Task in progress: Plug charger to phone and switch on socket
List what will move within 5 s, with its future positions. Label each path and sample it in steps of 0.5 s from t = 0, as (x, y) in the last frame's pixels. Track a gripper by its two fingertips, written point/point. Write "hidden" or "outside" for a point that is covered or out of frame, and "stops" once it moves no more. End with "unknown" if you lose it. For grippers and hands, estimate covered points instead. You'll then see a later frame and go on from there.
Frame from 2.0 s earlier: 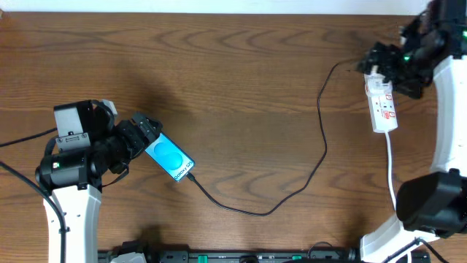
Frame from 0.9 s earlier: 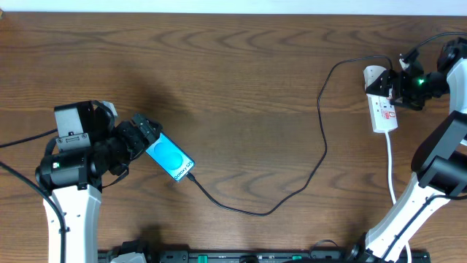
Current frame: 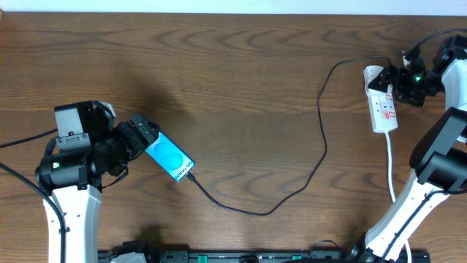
robot's right gripper: (371, 85)/(396, 97) (364, 84)/(389, 95) (365, 87)/(391, 98) (364, 87)/(391, 98) (362, 86)/(388, 98) (357, 85)/(382, 98) (365, 88)/(393, 99) (362, 81)/(389, 93) stops

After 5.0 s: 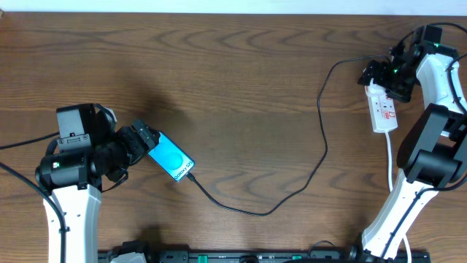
robot's left gripper: (132, 156)/(159, 133) (132, 156)/(159, 133) (132, 156)/(159, 133) (132, 156)/(159, 133) (125, 168)/(155, 146) (135, 127)/(170, 122) (128, 149)/(166, 150) stops
robot's right gripper: (359, 82)/(386, 94) (371, 81)/(402, 95) (399, 98)/(441, 117) (400, 98)/(443, 118) (400, 98)/(443, 118) (400, 97)/(443, 118) (400, 97)/(442, 118) (400, 98)/(442, 118) (400, 97)/(442, 118) (402, 96)/(445, 117) (401, 57)/(450, 72)

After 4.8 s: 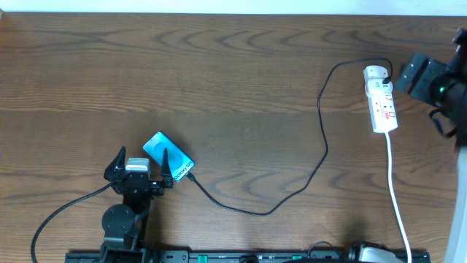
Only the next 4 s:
robot's right gripper: (403, 64)/(450, 82) (379, 97)/(423, 107) (356, 142)/(393, 152) (348, 148)/(390, 151) stops

